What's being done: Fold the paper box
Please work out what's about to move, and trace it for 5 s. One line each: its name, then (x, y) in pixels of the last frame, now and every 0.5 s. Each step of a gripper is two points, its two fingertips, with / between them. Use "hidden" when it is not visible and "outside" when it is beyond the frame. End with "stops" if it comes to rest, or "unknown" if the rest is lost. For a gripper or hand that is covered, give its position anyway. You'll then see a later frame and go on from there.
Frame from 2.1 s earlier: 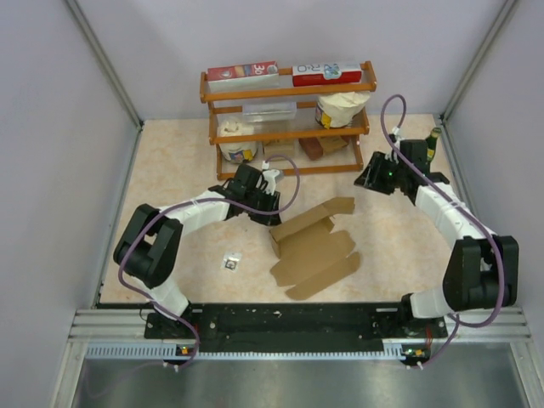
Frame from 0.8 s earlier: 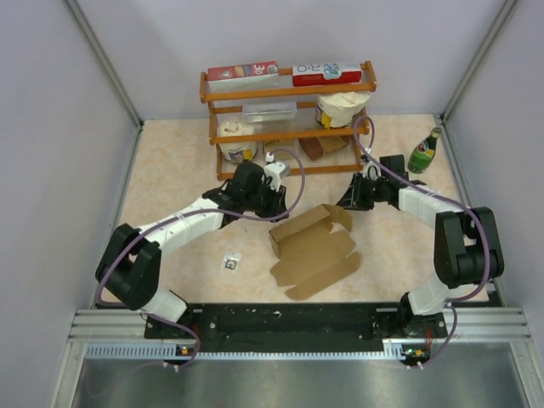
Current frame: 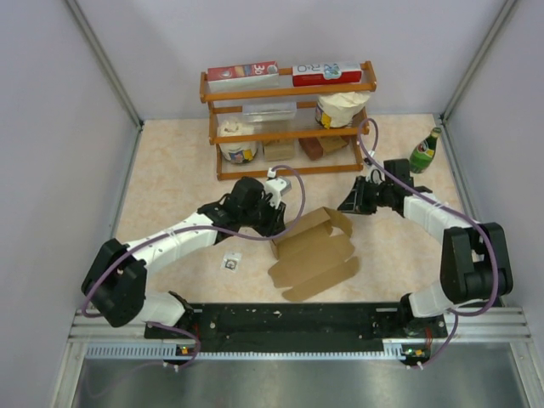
robot's left gripper: (281, 227)/(285, 230) (271, 224)/(277, 228) (267, 227)/(276, 232) (271, 233)/(277, 237) stops
robot's right gripper: (338, 209)/(340, 210) (338, 209)/(340, 210) (338, 209)/(340, 210) (339, 212)/(341, 212) (344, 215)/(348, 215) (351, 211)/(363, 212) (351, 221)/(360, 221) (351, 224)/(354, 224) (346, 220)/(347, 220) (343, 228)/(344, 228) (341, 231)/(349, 231)

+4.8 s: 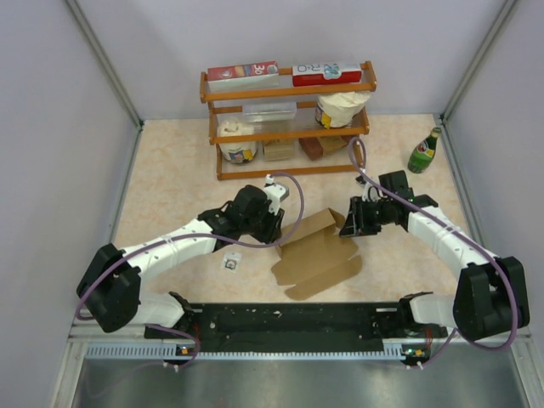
robot's right gripper: (340, 234)/(346, 235) (352, 207)/(355, 208) (352, 211)/(353, 212) (350, 211)/(352, 211) (354, 206)/(356, 206) (345, 214)/(346, 214) (336, 226)/(336, 226) (337, 229)/(342, 229) (339, 237)/(345, 236) (346, 243)/(353, 242) (336, 244)/(343, 243)

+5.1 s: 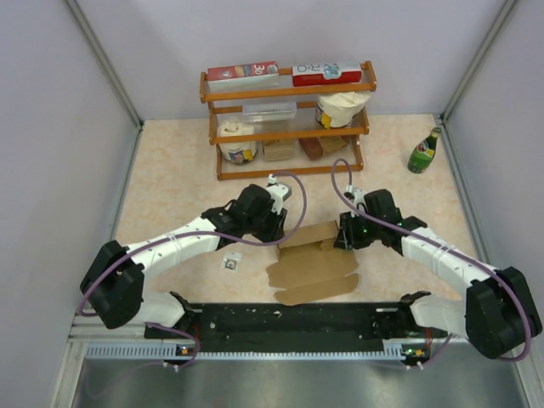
brown cardboard box: (312, 263) (314, 259) (316, 256) (317, 254) stops
robot's left gripper: (276, 232)/(283, 237) (276, 232)/(284, 236) (276, 231)/(284, 236) (271, 227)/(280, 232) (295, 249)/(302, 255) (301, 272)/(307, 277) (298, 205)/(317, 224) (274, 199)/(289, 221) (280, 209)/(291, 231) (281, 213)/(292, 235) (281, 215)/(294, 236)
robot's right gripper: (334, 245)/(342, 243) (330, 238)/(337, 236) (325, 233)/(336, 229) (324, 232)/(335, 228) (324, 231)/(336, 227) (325, 228)/(337, 225) (326, 231)/(338, 228) stops

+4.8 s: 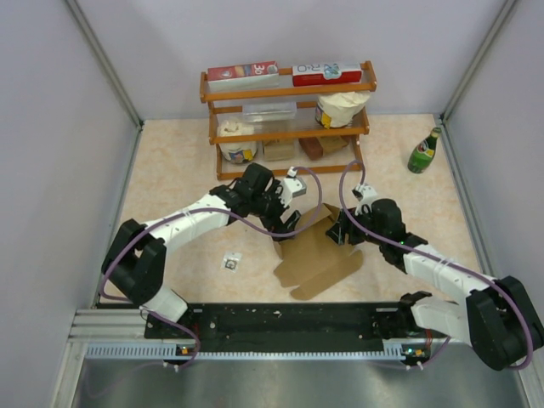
robot's right gripper: (326, 232)/(340, 228) (327, 232)/(341, 228) (341, 213)/(353, 211) (345, 208)/(356, 208) (345, 203)/(355, 203) (342, 191)/(352, 192) (342, 206)/(352, 206) (345, 208)/(350, 208) (345, 208)/(346, 208) (338, 217)/(340, 216) (339, 220)/(339, 220)

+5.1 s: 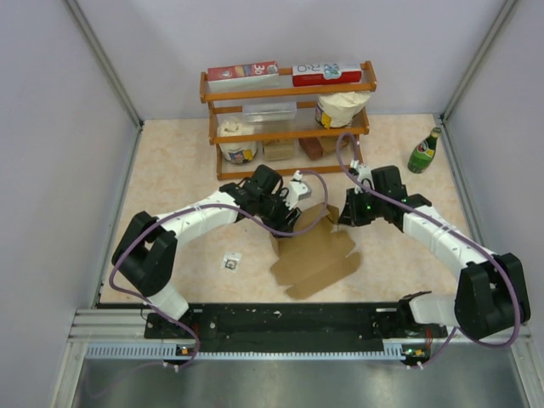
robot's right gripper: (338, 222)/(339, 222) (337, 228)/(338, 228) (335, 229)/(337, 229) (345, 183)/(349, 183) (339, 191)/(343, 191) (339, 210)/(343, 210) (339, 209)/(346, 209) (342, 201)/(354, 201) (347, 200)/(359, 199) (351, 207)/(357, 207) (351, 208)/(352, 208)

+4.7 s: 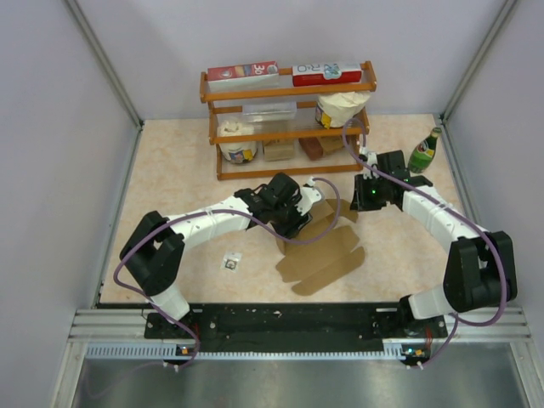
robot's right gripper: (351, 208)/(356, 208) (349, 210)/(349, 210) (344, 217)/(344, 217) (344, 229)/(344, 229) (342, 233)/(345, 233) (341, 232)/(348, 231) (350, 199)/(359, 200) (341, 213)/(353, 213) (339, 224)/(350, 224) (337, 229)/(348, 227) (334, 232)/(344, 230)

